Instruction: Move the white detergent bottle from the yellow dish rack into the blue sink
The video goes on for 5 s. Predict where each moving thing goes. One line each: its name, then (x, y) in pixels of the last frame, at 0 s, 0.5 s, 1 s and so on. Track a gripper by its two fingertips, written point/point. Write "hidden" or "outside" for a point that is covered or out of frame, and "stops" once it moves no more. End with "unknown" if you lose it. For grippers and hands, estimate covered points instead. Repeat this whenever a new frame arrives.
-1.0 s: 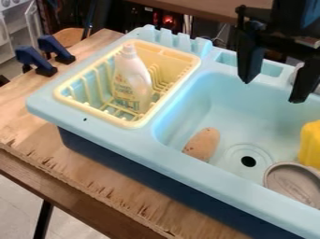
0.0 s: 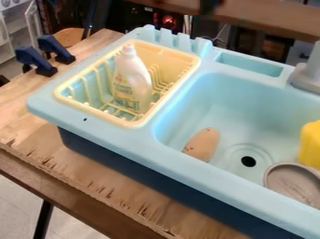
white detergent bottle: (132, 81) (132, 81) (132, 81) (132, 81) (132, 81) (132, 81) (133, 81) (159, 46) (205, 35) (249, 70) (250, 93)
black robot gripper: outside outside outside (112, 39)/(142, 49) (110, 47)/(139, 57) (112, 55)/(132, 63) (117, 56)/(130, 61) outside outside (234, 41)/(250, 46) (241, 66)/(257, 74)

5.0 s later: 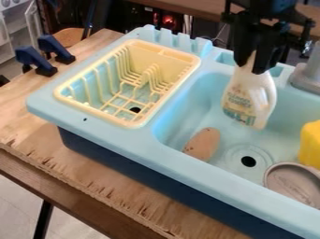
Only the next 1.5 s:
white detergent bottle: (250, 93) (240, 96) (241, 99) (242, 100)
black robot gripper: (241, 66)/(257, 74) (229, 72)/(248, 80) (224, 77)/(253, 88) (227, 53)/(265, 63)

